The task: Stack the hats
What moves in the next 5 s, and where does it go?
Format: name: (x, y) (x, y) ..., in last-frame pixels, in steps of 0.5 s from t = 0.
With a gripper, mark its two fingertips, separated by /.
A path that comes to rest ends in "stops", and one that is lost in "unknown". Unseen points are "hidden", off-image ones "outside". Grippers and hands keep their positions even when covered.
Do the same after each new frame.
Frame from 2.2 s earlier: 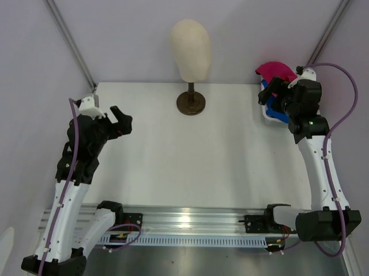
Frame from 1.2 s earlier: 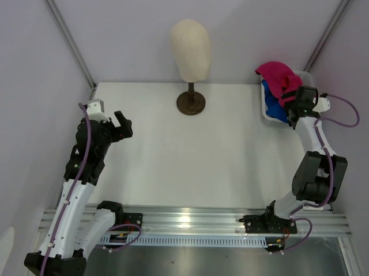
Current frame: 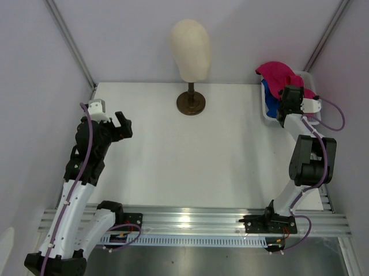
mannequin head on wooden stand: (191, 63) (191, 63) (191, 63) (191, 63) (190, 64) (190, 67) (189, 80) (190, 92) (191, 98) stops
robot's left gripper: (108, 124)/(129, 121) (128, 117)/(146, 112) (159, 107)/(166, 97) (174, 92)/(178, 81) (185, 89)/(188, 77) (188, 94)/(191, 82) (188, 110)/(192, 98) (189, 123)/(195, 112) (181, 128)/(189, 118) (164, 118)/(175, 107) (160, 112)/(174, 105)
robot's right gripper: (286, 94)/(288, 111) (267, 92)/(278, 107) (222, 93)/(234, 101) (211, 84)/(222, 94) (200, 83)/(208, 92) (192, 83)/(199, 91) (189, 97)/(196, 106) (188, 109)/(196, 118) (197, 113)/(207, 122) (206, 92)/(217, 103) (199, 64)/(209, 73)

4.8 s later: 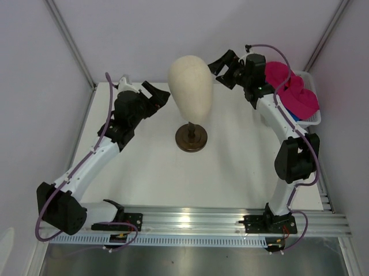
robot's left gripper: (156, 104)/(169, 93) (165, 110)/(181, 108) (168, 107)/(186, 108) (170, 101)/(188, 103) (170, 103)/(189, 102) (156, 98)/(176, 102) (117, 111)/(130, 103) (124, 120)/(134, 110) (125, 125)/(135, 115) (125, 125)/(135, 114) (119, 125)/(128, 113)
robot's right gripper: (205, 68)/(216, 78) (191, 72)/(201, 81) (189, 73)/(197, 81) (189, 70)/(194, 78) (181, 74)/(184, 83) (221, 65)/(225, 75) (282, 74)/(294, 88) (299, 111)/(301, 131) (289, 99)/(287, 117) (286, 97)/(280, 115) (291, 96)/(288, 110)

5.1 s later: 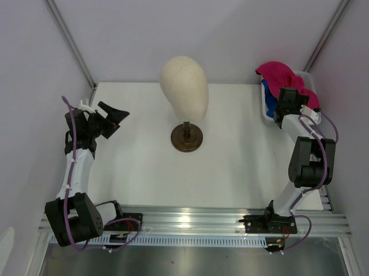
pink baseball cap: (300, 97) (303, 93) (302, 56) (282, 25) (246, 45) (243, 25) (215, 7) (165, 24) (176, 48) (179, 63) (184, 76)
robot's left gripper: (119, 125)/(128, 113) (117, 121)/(126, 110) (116, 121)/(127, 111) (118, 121)/(128, 113) (118, 122)/(129, 114) (118, 122)/(129, 114) (117, 117)/(127, 109) (117, 116)/(127, 108) (117, 111)/(127, 103) (116, 108)/(126, 100) (115, 98)/(123, 88)
robot's right gripper: (293, 96)/(289, 110) (299, 101)/(299, 102) (308, 85)/(308, 85) (285, 30)/(285, 30) (269, 38)/(269, 38) (265, 50)/(265, 50) (243, 2)/(243, 2) (186, 29)/(186, 29) (195, 54)/(195, 54) (202, 71)/(202, 71) (212, 91)/(212, 91)

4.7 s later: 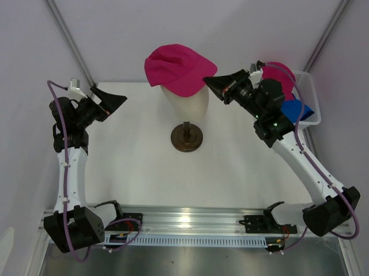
mannequin head on wooden stand: (184, 100) (184, 100) (184, 100) (184, 98) (181, 93) (180, 91) (180, 91) (179, 89) stops
pink baseball cap: (180, 70) (187, 82) (188, 87) (190, 85) (186, 78) (184, 75) (185, 75) (184, 72) (182, 70) stops
robot's left gripper: (116, 106)/(125, 97) (123, 91)/(131, 82) (136, 89)/(145, 80) (141, 84)/(151, 77) (145, 89)/(155, 82) (139, 88)/(151, 79) (139, 73)/(151, 65) (146, 96)/(158, 89) (133, 92)/(145, 85) (137, 74)/(148, 67) (143, 86)/(154, 79)
robot's right gripper: (205, 78)/(205, 78) (214, 99)/(214, 99) (216, 109)/(216, 109) (218, 104)/(218, 104) (221, 89)/(221, 89) (219, 89)/(219, 89) (219, 86)/(219, 86) (219, 81)/(219, 82) (216, 75)/(216, 76) (216, 74)/(216, 75) (216, 72)/(216, 73)

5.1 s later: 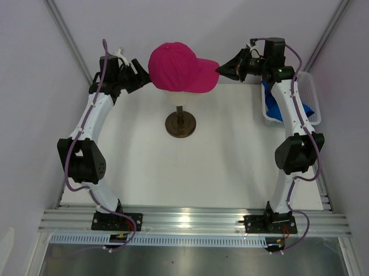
robot's left gripper: (143, 85)/(154, 79) (146, 89)/(156, 84) (144, 91)/(155, 85) (145, 91)/(155, 86) (148, 92)/(159, 87) (148, 94)/(159, 89) (145, 94)/(157, 88) (135, 90)/(144, 79) (116, 96)/(128, 85) (104, 129)/(121, 120) (104, 128)/(122, 120)
robot's right gripper: (216, 71)/(216, 72) (214, 69)/(215, 71) (218, 57)/(221, 70) (219, 63)/(222, 75) (214, 69)/(215, 73) (214, 69)/(214, 69) (213, 68)/(216, 78) (218, 67)/(222, 80) (268, 72)/(274, 86) (267, 92)/(271, 107) (270, 85)/(270, 98)

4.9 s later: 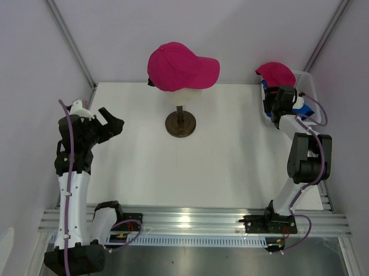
pink baseball cap: (277, 79) (277, 79) (277, 79) (276, 70) (275, 54) (266, 52) (259, 41) (267, 35) (234, 15) (182, 20) (152, 33)
robot's left gripper: (105, 129)/(122, 121) (105, 128)/(122, 120) (105, 128)/(122, 120) (104, 128)/(122, 120) (102, 126)/(120, 119) (102, 126)/(121, 120) (102, 124)/(121, 118) (103, 124)/(121, 117) (103, 123)/(121, 117) (103, 123)/(121, 117) (95, 123)/(114, 114)
robot's right gripper: (265, 88)/(265, 100) (278, 83)/(276, 96) (272, 88)/(270, 100) (277, 86)/(277, 86) (283, 45)/(283, 45) (274, 69)/(274, 69) (281, 40)/(281, 40) (275, 55)/(275, 55) (257, 21)/(257, 21) (201, 14)/(201, 14) (175, 52)/(175, 52)

